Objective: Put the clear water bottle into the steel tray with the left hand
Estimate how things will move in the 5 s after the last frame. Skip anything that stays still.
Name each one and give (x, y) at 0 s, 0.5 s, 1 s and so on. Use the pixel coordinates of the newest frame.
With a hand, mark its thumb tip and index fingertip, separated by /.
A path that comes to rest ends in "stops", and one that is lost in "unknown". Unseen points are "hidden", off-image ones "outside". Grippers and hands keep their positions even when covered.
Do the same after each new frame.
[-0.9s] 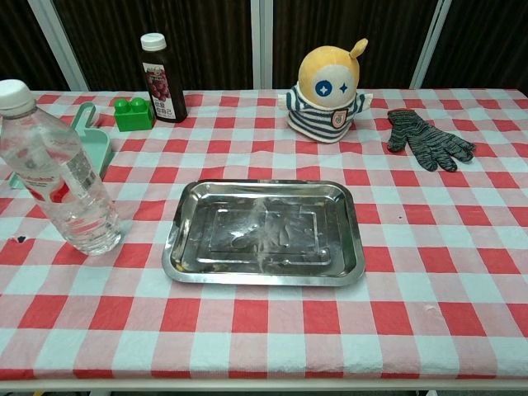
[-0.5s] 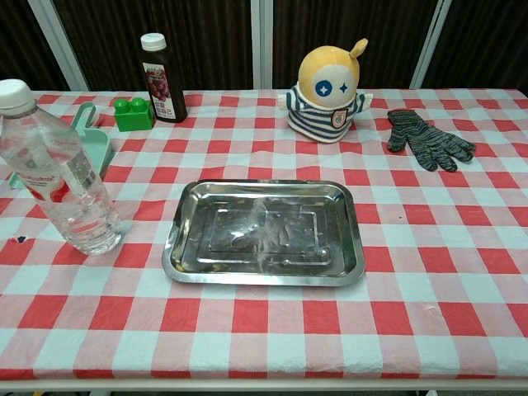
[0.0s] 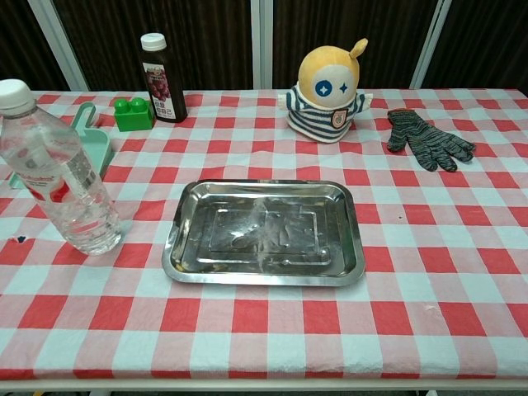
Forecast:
clear water bottle: (58, 173) (58, 173) (58, 173) (59, 175) (56, 171) (56, 131) (66, 40) (70, 15) (58, 74) (86, 53) (86, 55)
left robot hand: outside outside (20, 194)/(23, 119) (71, 199)/(83, 118) (77, 184)/(90, 132) (82, 125)/(81, 91) outside outside (88, 55)/(83, 17) (115, 32)/(111, 0) (115, 32)/(111, 0)

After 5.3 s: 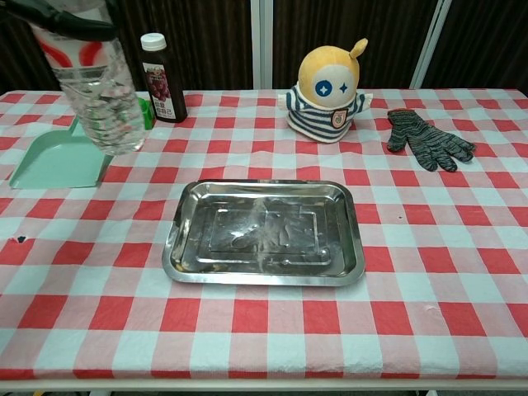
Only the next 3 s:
clear water bottle: (86, 56) (166, 94) (211, 131) (214, 153) (214, 164) (219, 165) (220, 165)
left robot hand: (116, 32)/(111, 0) (201, 83)/(196, 43) (248, 135)/(245, 96) (251, 161)/(251, 125) (246, 158)/(249, 96) (240, 133)/(243, 23) outside

